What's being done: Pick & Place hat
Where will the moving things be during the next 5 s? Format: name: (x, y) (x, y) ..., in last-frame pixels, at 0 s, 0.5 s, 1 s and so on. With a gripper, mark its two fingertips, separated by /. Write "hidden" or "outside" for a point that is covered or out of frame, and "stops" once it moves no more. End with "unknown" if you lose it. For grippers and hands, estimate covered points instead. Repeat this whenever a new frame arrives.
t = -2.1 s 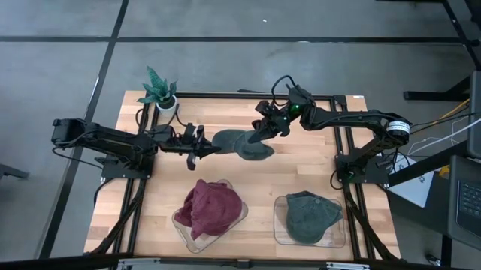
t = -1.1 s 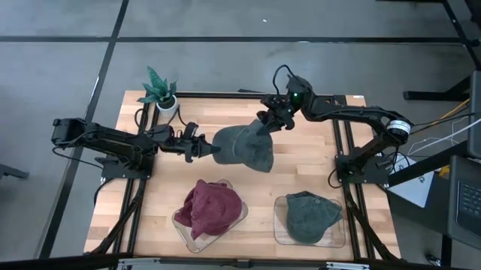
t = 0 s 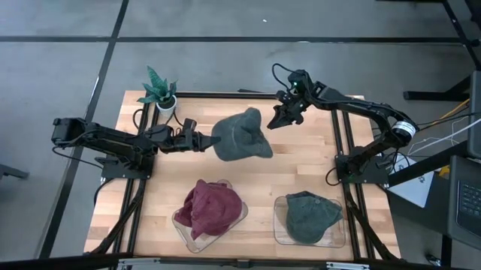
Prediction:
dark green baseball cap: (241, 137) (243, 133) (245, 132) (245, 130) (244, 128) (245, 127) (245, 124) (244, 122) (244, 120) (247, 120) (289, 140)
robot's left gripper: (221, 140)/(221, 140) (220, 137)/(220, 137) (222, 139)/(222, 139) (223, 134)/(223, 134) (222, 131)/(222, 131) (222, 131)/(222, 131) (220, 129)/(220, 129) (220, 127)/(220, 127) (219, 126)/(219, 126) (220, 132)/(219, 132) (221, 136)/(218, 140)
robot's right gripper: (270, 128)/(267, 127) (266, 129)/(264, 128) (268, 127)/(262, 127) (272, 127)/(264, 127) (266, 122)/(259, 121) (271, 120)/(261, 120) (276, 109)/(266, 110) (271, 116)/(262, 116) (263, 123)/(258, 122) (268, 122)/(268, 122) (286, 131)/(286, 131)

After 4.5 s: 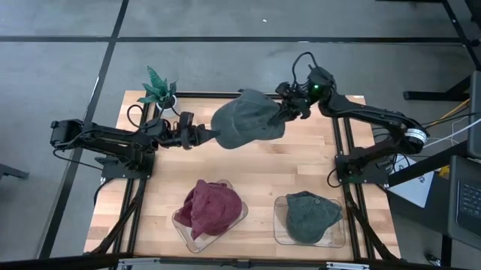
dark green baseball cap: (247, 120) (289, 140) (304, 153) (311, 181) (318, 208) (317, 219) (313, 218) stops
robot's left gripper: (220, 132)/(219, 132) (221, 136)/(218, 140) (221, 136)/(219, 141) (221, 141)/(217, 145) (220, 147)/(217, 152) stops
robot's right gripper: (268, 122)/(268, 122) (286, 131)/(286, 131) (308, 147)/(308, 147) (321, 186)/(321, 186) (331, 215)/(331, 215) (327, 228)/(327, 228) (326, 211)/(325, 211) (320, 200)/(320, 200) (315, 205)/(315, 205) (314, 212)/(314, 212) (310, 211)/(309, 210)

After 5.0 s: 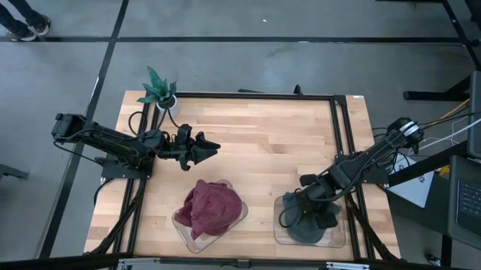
robot's left gripper: (220, 146)/(217, 152) (220, 146)/(217, 150) (220, 146)/(217, 150) (220, 147)/(217, 151) (220, 148)/(217, 155) (219, 155)/(214, 163) (219, 155)/(215, 162) (219, 158)/(214, 165) (209, 166)/(204, 173) (198, 170)/(192, 177) (194, 162)/(190, 170)
robot's right gripper: (310, 211)/(309, 210) (309, 207)/(309, 205) (312, 202)/(312, 200) (320, 208)/(318, 203) (313, 208)/(309, 196) (319, 182)/(312, 169) (319, 174)/(314, 161) (308, 171)/(305, 159) (304, 169)/(302, 157) stops

